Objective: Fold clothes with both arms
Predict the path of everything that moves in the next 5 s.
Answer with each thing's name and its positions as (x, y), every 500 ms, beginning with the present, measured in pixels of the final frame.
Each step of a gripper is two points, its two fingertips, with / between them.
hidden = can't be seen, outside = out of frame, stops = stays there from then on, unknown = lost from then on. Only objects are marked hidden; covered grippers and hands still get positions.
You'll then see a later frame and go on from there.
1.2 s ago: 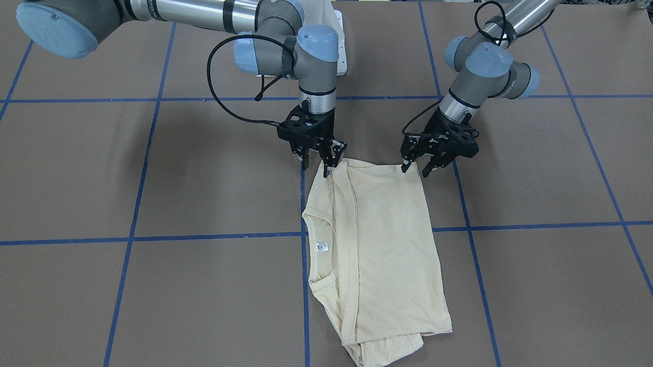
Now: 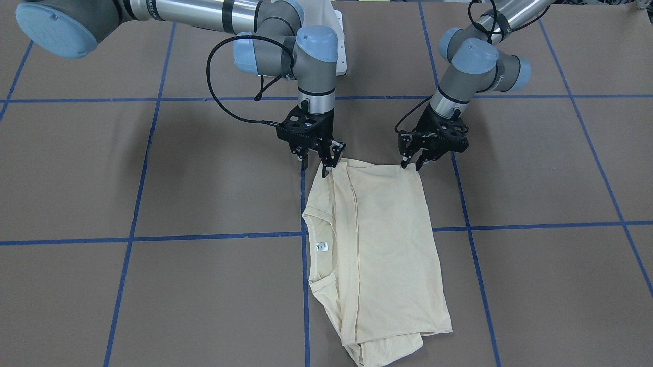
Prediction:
cream T-shirt: (374, 258) (374, 258) (374, 258) (374, 258) (374, 258) (374, 258) (374, 258) (368, 241) (357, 216) (349, 198) (341, 184)
robot's left gripper: (415, 169)/(402, 167) (409, 169)/(408, 169) (408, 169)/(408, 169) (408, 169)/(407, 169) (408, 168)/(407, 168) (407, 168)/(407, 168) (407, 168)/(406, 168) (405, 165)/(404, 165) (393, 139)/(392, 139) (380, 96)/(379, 96) (366, 88)/(365, 88)
robot's right gripper: (325, 176)/(306, 169) (321, 175)/(307, 170) (322, 171)/(312, 168) (332, 171)/(313, 164) (336, 173)/(318, 167) (336, 172)/(319, 165) (331, 169)/(326, 168) (332, 167)/(331, 167) (313, 144)/(312, 144) (297, 75)/(296, 75) (284, 93)/(283, 93)

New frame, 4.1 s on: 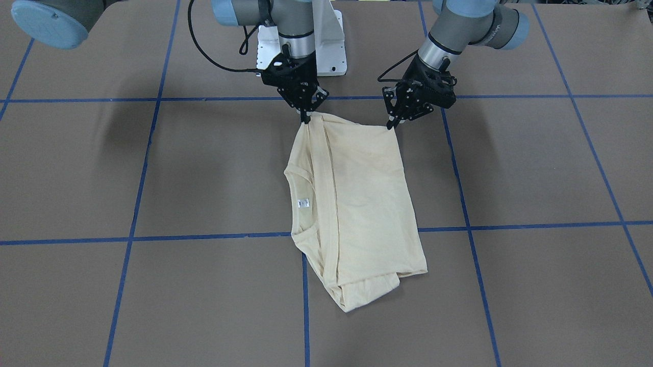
cream T-shirt: (354, 208) (346, 194) (338, 179) (337, 180) (341, 196) (346, 212) stops
robot's left gripper: (389, 128)/(388, 128) (376, 90)/(375, 89) (365, 90)/(364, 90) (371, 126)/(370, 126) (389, 182)/(388, 182) (409, 232)/(406, 232) (433, 233)/(402, 224) (536, 210)/(488, 192) outside/(622, 159) outside outside
robot's right gripper: (306, 121)/(306, 121) (294, 73)/(293, 73) (282, 102)/(281, 102) (290, 144)/(290, 143) (300, 188)/(299, 187) (303, 211)/(301, 210) (303, 230)/(275, 220) (206, 204)/(161, 197) (13, 158)/outside outside outside

